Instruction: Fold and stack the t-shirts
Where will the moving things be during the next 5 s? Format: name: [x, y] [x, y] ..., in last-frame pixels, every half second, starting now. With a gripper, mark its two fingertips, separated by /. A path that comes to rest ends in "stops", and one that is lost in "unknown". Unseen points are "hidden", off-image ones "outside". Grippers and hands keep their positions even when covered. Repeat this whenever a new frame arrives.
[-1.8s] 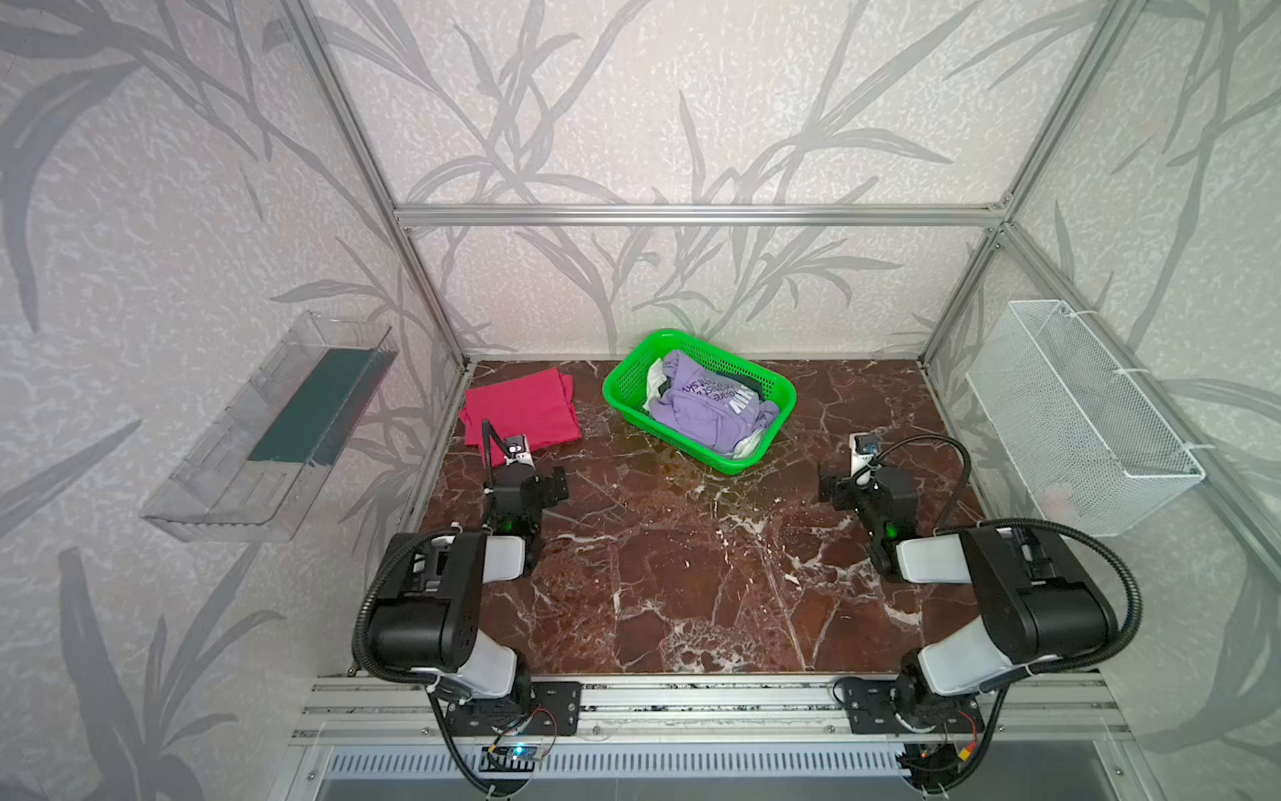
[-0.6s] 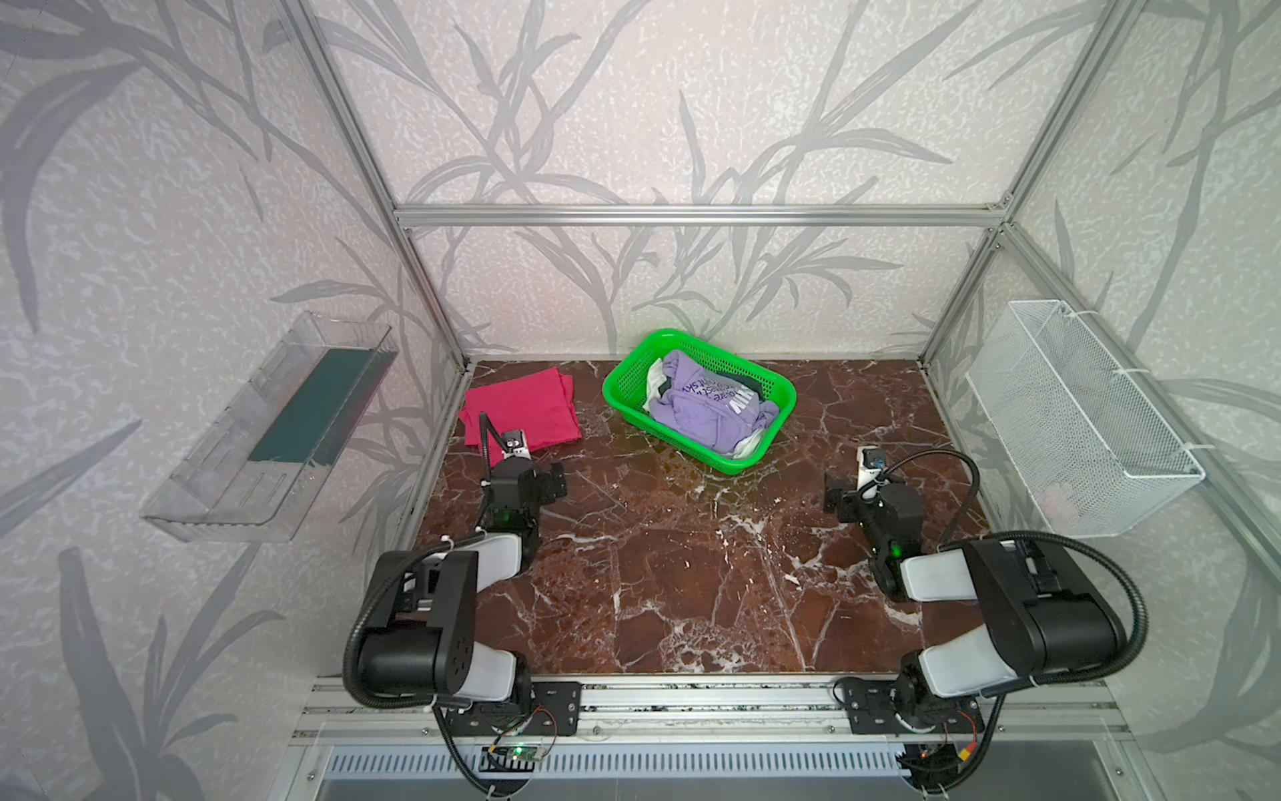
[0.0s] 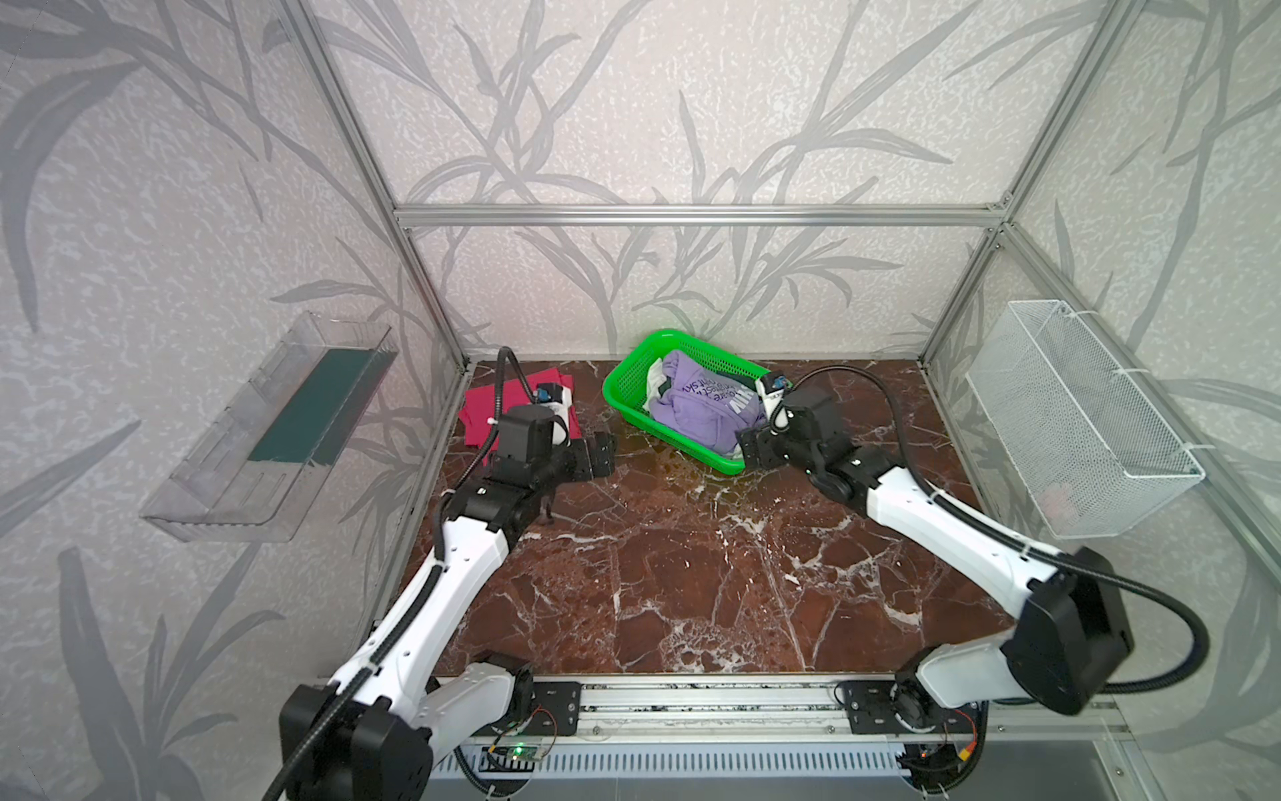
purple printed t-shirt: [709, 405] [709, 405] [709, 405] [781, 403] [854, 401] [880, 400] [878, 405] [877, 407] [881, 400] [810, 409] [692, 466]
green plastic basket: [699, 400] [699, 400] [699, 400] [776, 400] [853, 399] [880, 398] stops
robot's left gripper: [565, 443]/[614, 439] [567, 480]/[615, 483] [566, 481]/[614, 484] [563, 479]/[612, 482] [562, 478]/[611, 481] [562, 478]/[610, 481] [578, 473]/[624, 479] [605, 451]/[647, 462] [614, 430]/[655, 444] [595, 421]/[641, 435] [564, 428]/[615, 433]
robot's right gripper: [740, 432]/[784, 417] [688, 432]/[723, 416] [668, 455]/[694, 438] [681, 442]/[691, 436] [783, 419]/[791, 418] [807, 410]/[830, 407] [847, 379]/[872, 378] [865, 385]/[879, 385] [869, 362]/[870, 362] [766, 286]/[767, 286] [717, 377]/[721, 376]

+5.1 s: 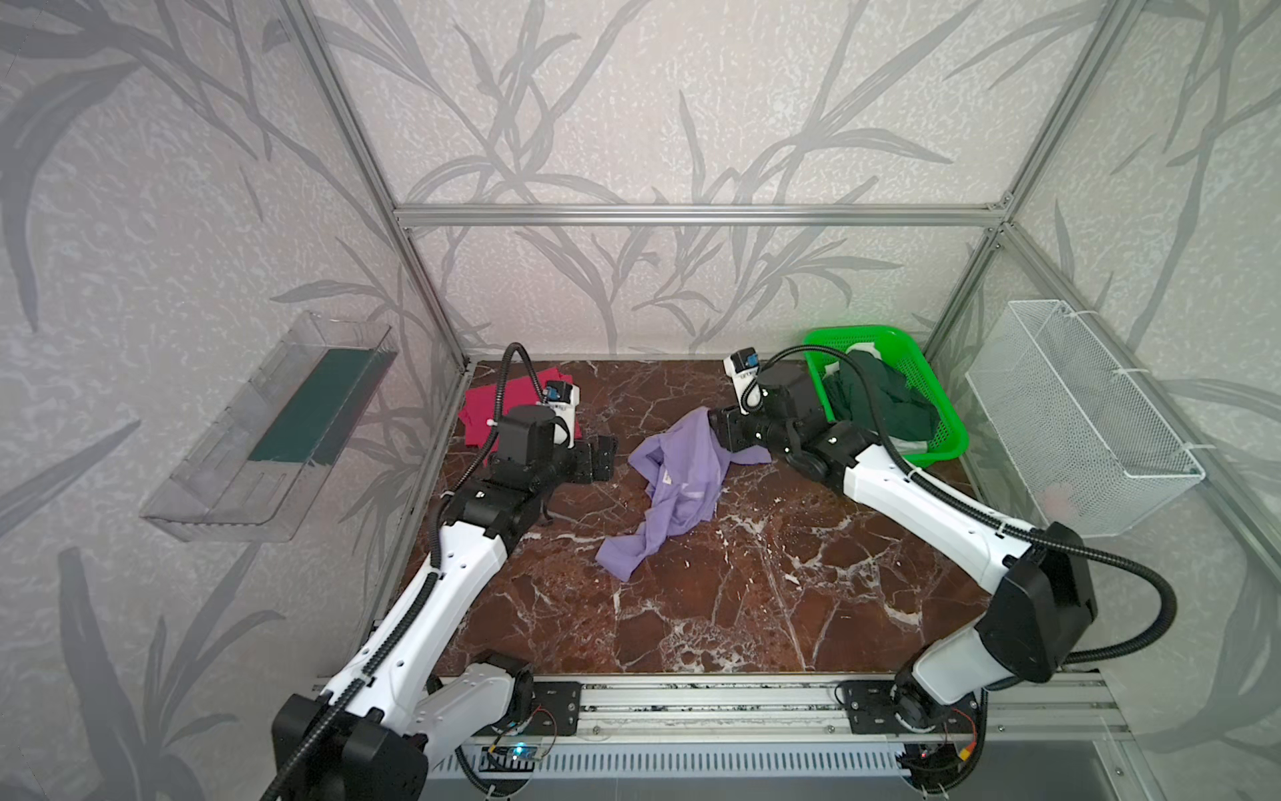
purple printed t-shirt: [679, 483] [685, 483] [686, 483] [696, 465] [675, 473] [653, 493] [648, 499] [648, 499] [644, 495] [634, 496] [616, 508]
robot's left gripper: [567, 436]/[617, 441] [613, 503]/[655, 507] [662, 506]/[665, 506] [680, 447]/[681, 447] [667, 418]/[667, 418] [560, 484]/[598, 487] [614, 497]/[641, 497] [616, 510]/[635, 507] [627, 505]/[627, 505] [538, 434]/[539, 434] [529, 459]/[529, 459]
robot's right gripper: [708, 411]/[730, 404] [805, 435]/[847, 441] [801, 482]/[840, 491] [802, 481]/[841, 489] [815, 478]/[856, 486] [798, 479]/[838, 484] [790, 483]/[829, 487] [786, 485]/[824, 489] [781, 478]/[819, 482] [761, 472]/[797, 473] [728, 463]/[755, 461]

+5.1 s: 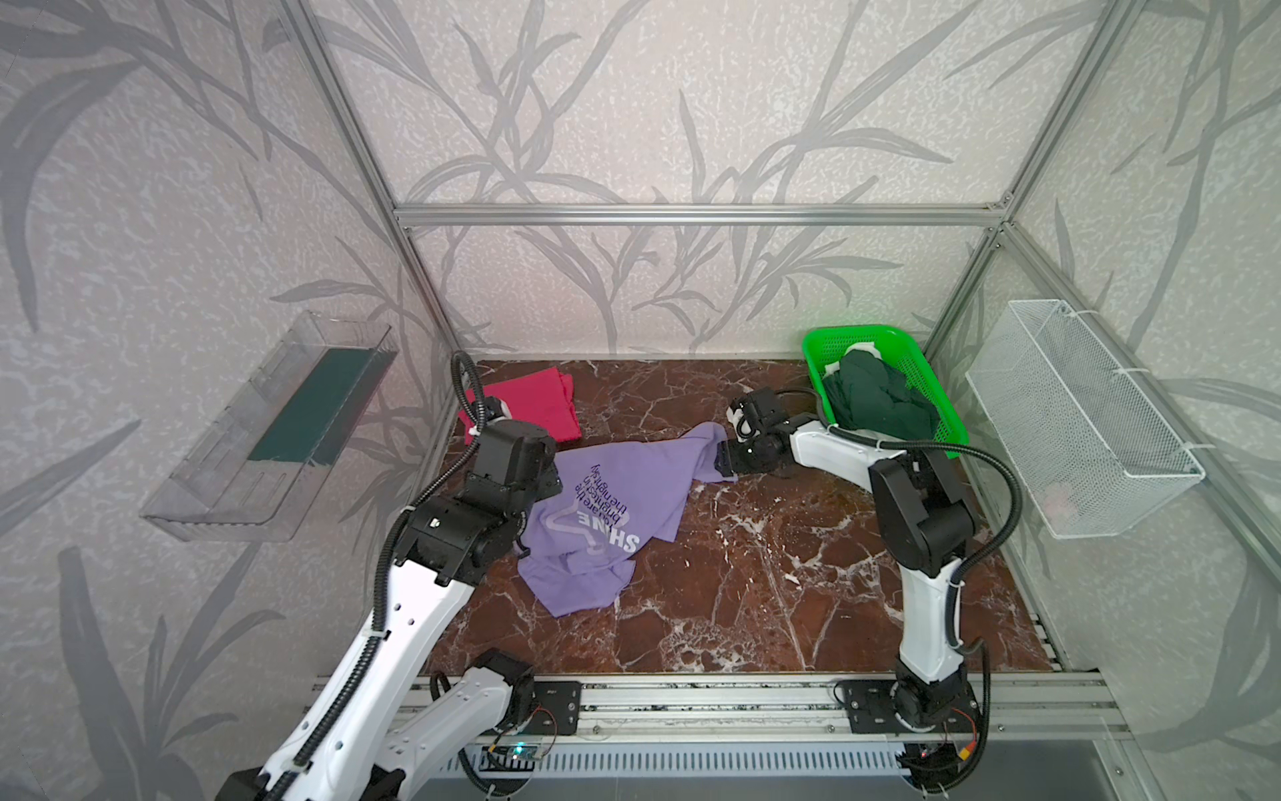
purple printed t-shirt: [611, 511] [611, 510] [614, 498] [634, 357] [655, 413] [657, 445] [657, 452] [647, 462] [647, 467] [659, 476] [674, 481]
robot's left gripper: [529, 459]/[529, 459] [527, 464]/[528, 464] [545, 442]/[545, 442] [552, 258]/[552, 258] [584, 506]/[584, 506] [586, 551]/[586, 551] [601, 589]/[601, 589] [605, 613]/[606, 613] [608, 619]/[608, 619] [615, 582]/[627, 580] [568, 558]/[587, 552]
robot's right gripper: [716, 465]/[743, 462] [698, 439]/[720, 435] [717, 431]/[718, 431] [755, 273]/[756, 273] [780, 499]/[804, 498] [742, 427]/[768, 426] [688, 410]/[712, 407] [666, 427]/[688, 424] [674, 429]/[679, 428] [722, 453]/[723, 453] [757, 461]/[772, 459]

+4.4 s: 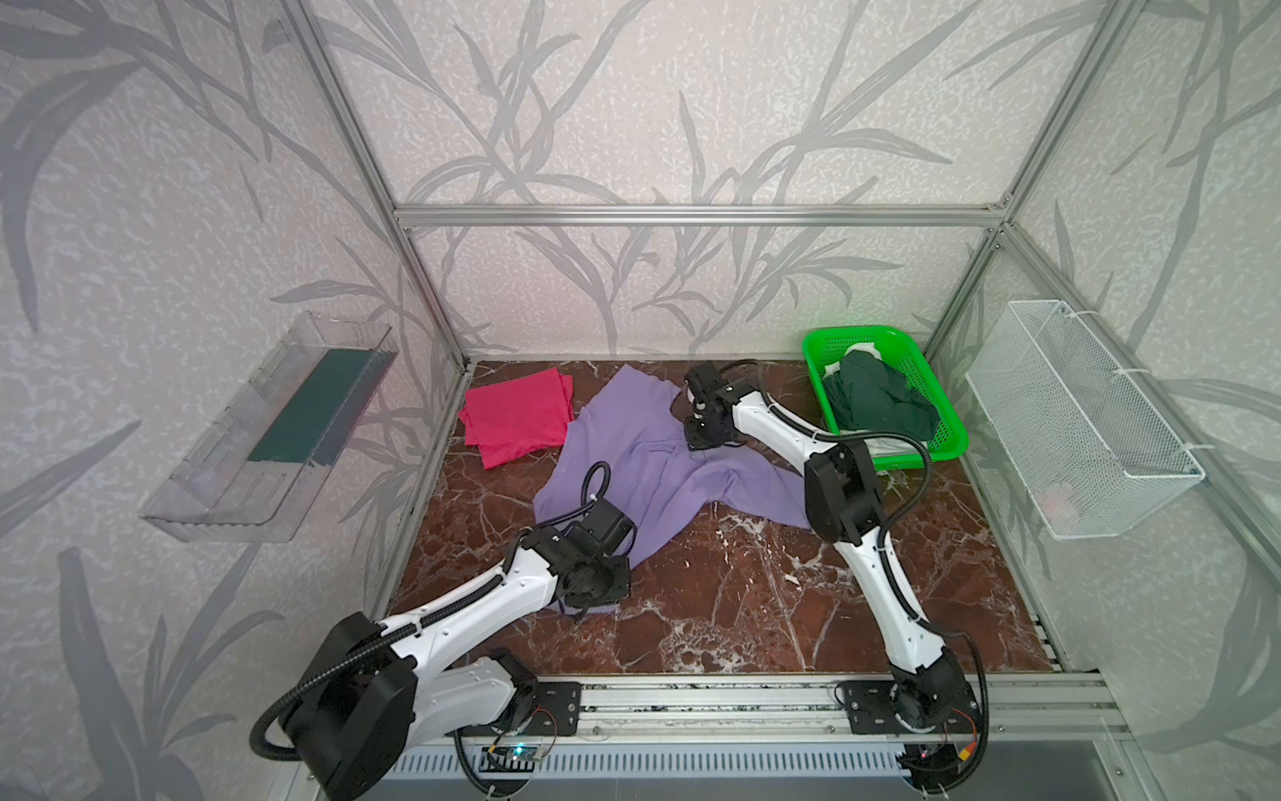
purple printed t-shirt: [654, 475] [670, 480] [685, 485] [701, 491] [701, 491] [701, 491] [701, 491] [702, 490] [703, 489] [692, 452] [681, 415]
robot's left gripper: [614, 593]/[619, 592] [590, 559]/[609, 556] [542, 584]/[564, 574] [557, 592]/[558, 592] [558, 592]/[558, 592] [559, 592]/[559, 592] [559, 592]/[560, 592] [560, 592]/[560, 592] [571, 570]/[571, 569] [545, 381]/[545, 381] [437, 274]/[437, 274]
robot's right gripper: [699, 441]/[700, 441] [761, 462]/[771, 461] [747, 447]/[770, 444] [745, 437]/[769, 435] [758, 445]/[775, 444] [760, 442]/[767, 442] [757, 441]/[768, 440] [760, 437]/[764, 437] [763, 429]/[764, 429] [803, 336]/[804, 336] [916, 272]/[917, 272]

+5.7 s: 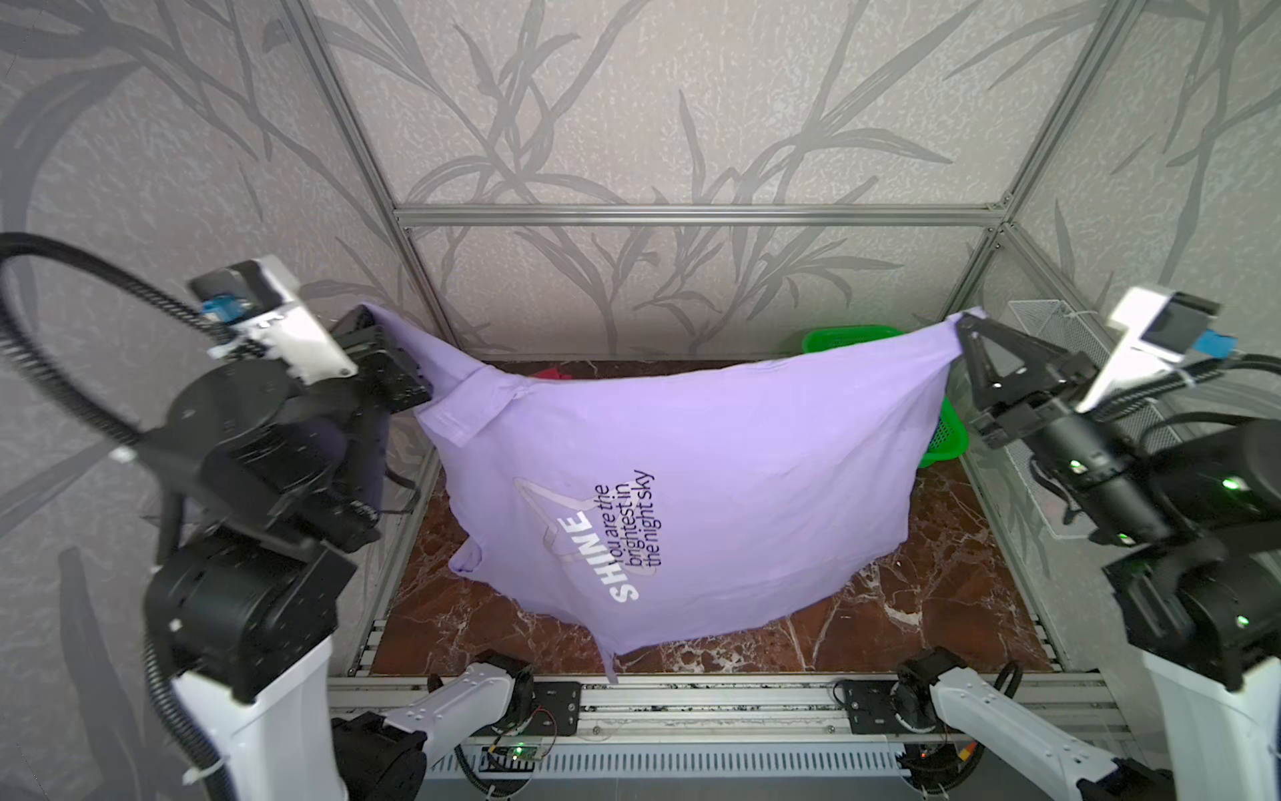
purple printed t-shirt: [675, 487] [667, 588] [671, 547] [677, 493] [679, 489] stops
robot's left gripper: [379, 305]/[379, 305] [538, 449]/[538, 449] [567, 417]/[568, 416] [571, 365]/[589, 360] [548, 519]/[571, 511] [570, 566]/[586, 559] [574, 554]/[579, 553] [563, 575]/[587, 567] [576, 569]/[576, 569] [566, 576]/[582, 570] [574, 564]/[574, 564]
robot's right gripper: [959, 312]/[960, 312] [798, 454]/[799, 454] [786, 418]/[787, 418] [764, 378]/[793, 380] [750, 478]/[783, 471] [762, 535]/[796, 528] [774, 546]/[809, 543] [778, 553]/[813, 551] stops

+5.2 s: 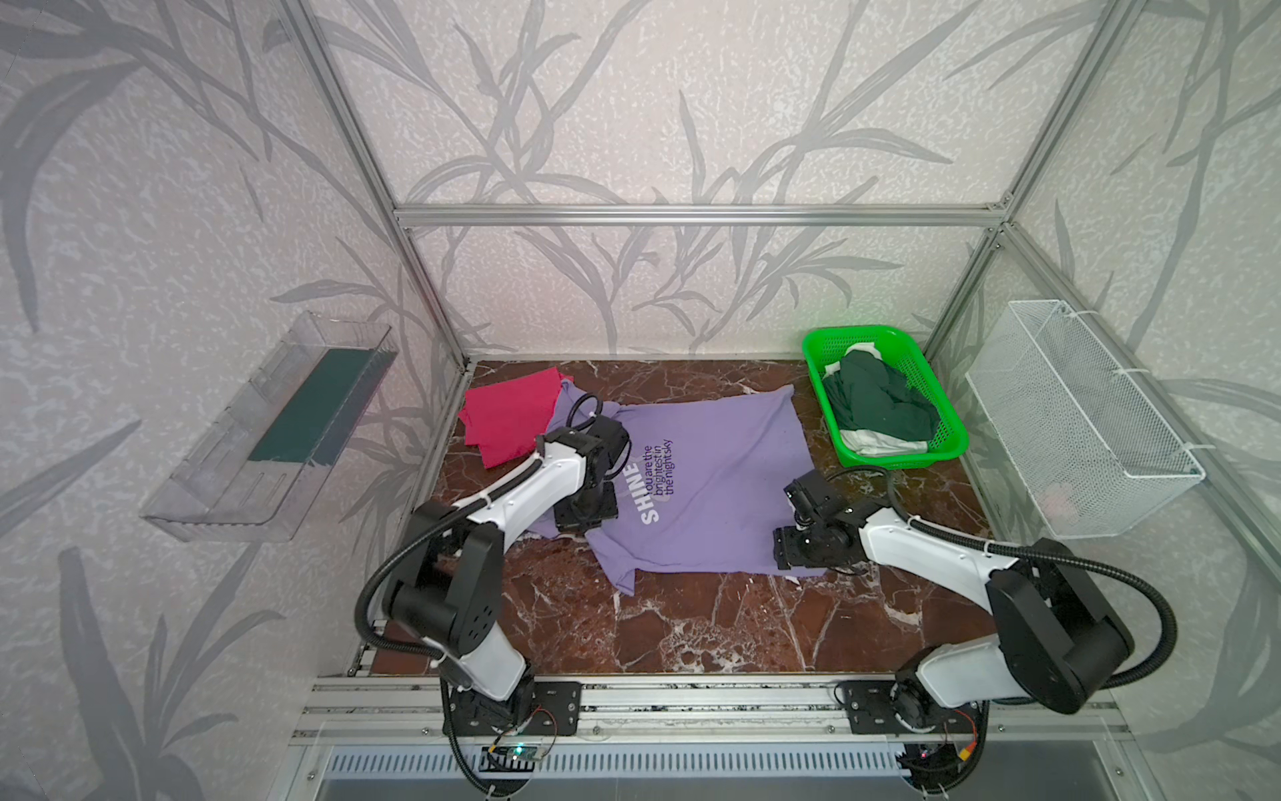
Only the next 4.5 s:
purple printed t-shirt: [685, 483] [694, 478] [695, 477] [695, 477] [695, 477] [688, 499] [681, 522] [679, 528] [688, 509] [691, 505]
robot's left gripper: [587, 528]/[587, 528] [642, 482]/[656, 483] [602, 507]/[621, 505] [604, 515]/[618, 510] [612, 514]/[612, 514] [571, 551]/[572, 551] [565, 577]/[566, 577] [564, 579]/[567, 577] [567, 591]/[574, 587] [590, 571]/[602, 565]
robot's right gripper: [776, 555]/[812, 554] [779, 554]/[814, 554] [776, 552]/[812, 551] [776, 552]/[811, 551] [777, 553]/[812, 552] [779, 552]/[814, 552] [720, 501]/[751, 496] [642, 496]/[669, 493] [671, 470]/[699, 472] [673, 469]/[700, 471]

